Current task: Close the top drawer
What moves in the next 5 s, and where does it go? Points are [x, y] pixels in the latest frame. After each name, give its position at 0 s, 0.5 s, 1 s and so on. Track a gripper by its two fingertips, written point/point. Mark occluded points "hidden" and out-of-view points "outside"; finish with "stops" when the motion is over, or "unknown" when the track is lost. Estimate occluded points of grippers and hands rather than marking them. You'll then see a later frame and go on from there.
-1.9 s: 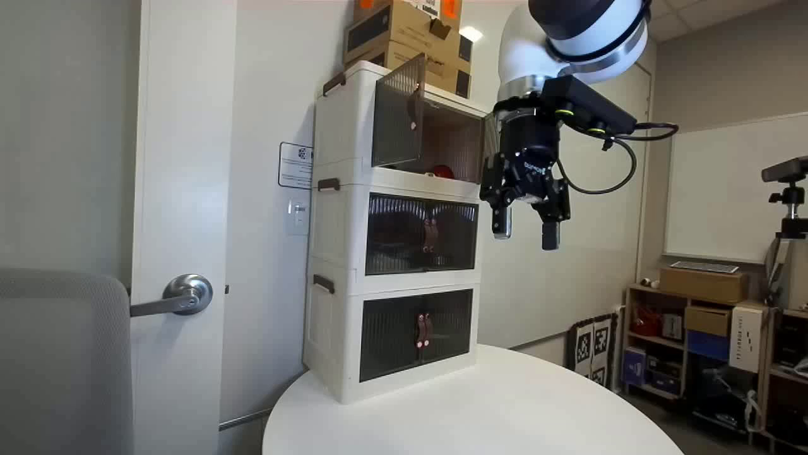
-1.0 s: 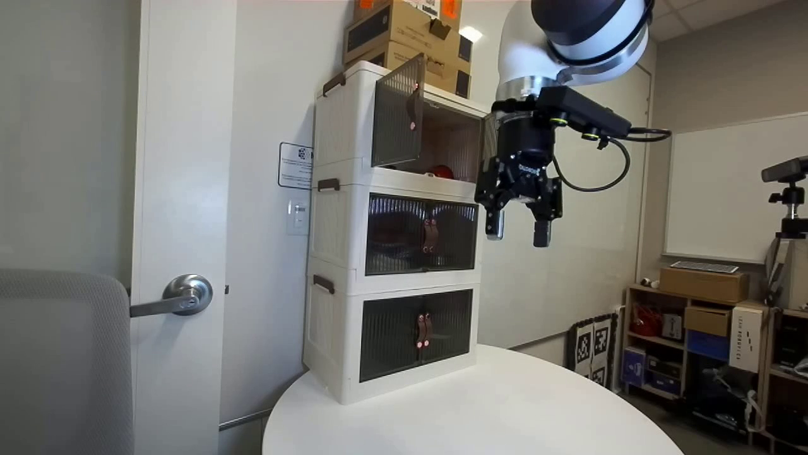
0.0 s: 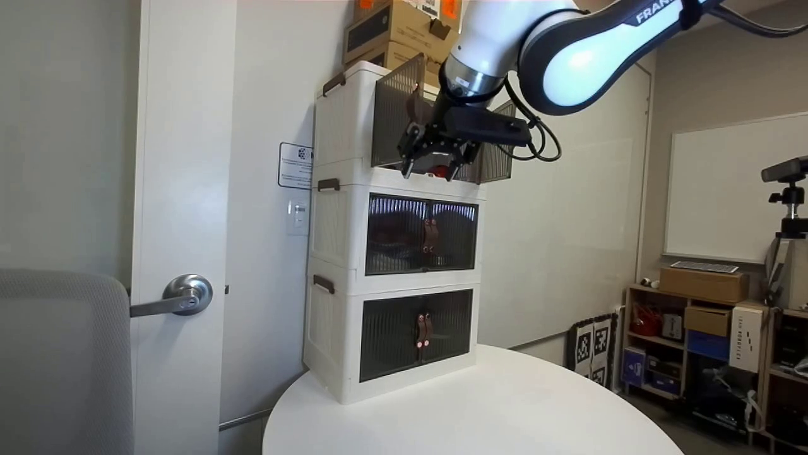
dark translucent ribbed cabinet door: [398, 115] [398, 115] [400, 115] [407, 116] [413, 119] [413, 124] [409, 127] [404, 130] stops
gripper: [444, 178]/[405, 175] [424, 124]/[384, 119] [430, 112]/[389, 110] [454, 113]/[414, 115] [469, 114]/[430, 116] [468, 129]/[431, 131] [440, 138]/[408, 138] [428, 137]/[398, 137] [428, 137]/[399, 133] [431, 141]/[404, 127] [455, 128]/[426, 114]

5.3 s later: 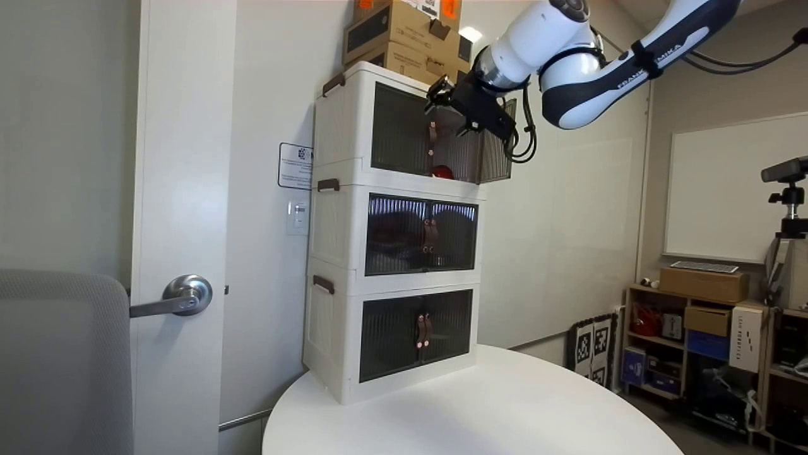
dark translucent ribbed cabinet door: [497, 143] [497, 143] [497, 143] [497, 143] [497, 143] [497, 143] [487, 142] [473, 142] [460, 143] stops
gripper: [455, 133]/[426, 113] [476, 169]/[442, 153] [537, 132]/[500, 132] [567, 102]/[536, 108] [549, 119]/[522, 119] [528, 128]/[504, 126] [496, 127]/[475, 124] [460, 126]/[440, 127] [452, 114]/[429, 117] [447, 119]/[422, 121] [445, 136]/[420, 136]

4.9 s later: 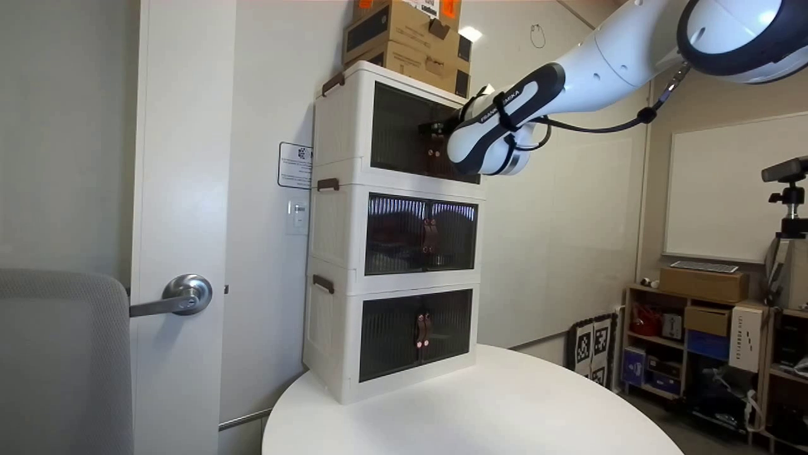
dark translucent ribbed cabinet door: [457, 143] [464, 142] [471, 142] [477, 142] [477, 142] [477, 142] [477, 142] [477, 142] [468, 142] [458, 143] [457, 144]
gripper: [446, 132]/[420, 132] [435, 141]/[410, 134] [470, 134]/[445, 119] [496, 122]/[468, 104] [481, 137]/[450, 118] [504, 135]/[472, 122] [517, 123]/[486, 116] [496, 116]/[468, 113] [461, 130]/[436, 130] [437, 129]/[413, 129] [438, 131]/[414, 129]

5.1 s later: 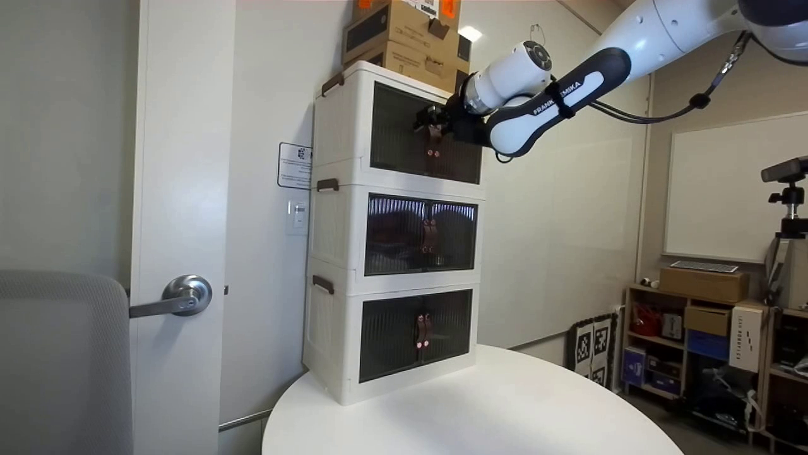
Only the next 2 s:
gripper: [439, 134]/[414, 129] [482, 122]/[455, 117] [478, 154]/[448, 143] [515, 169]/[483, 152] [623, 140]/[588, 138]

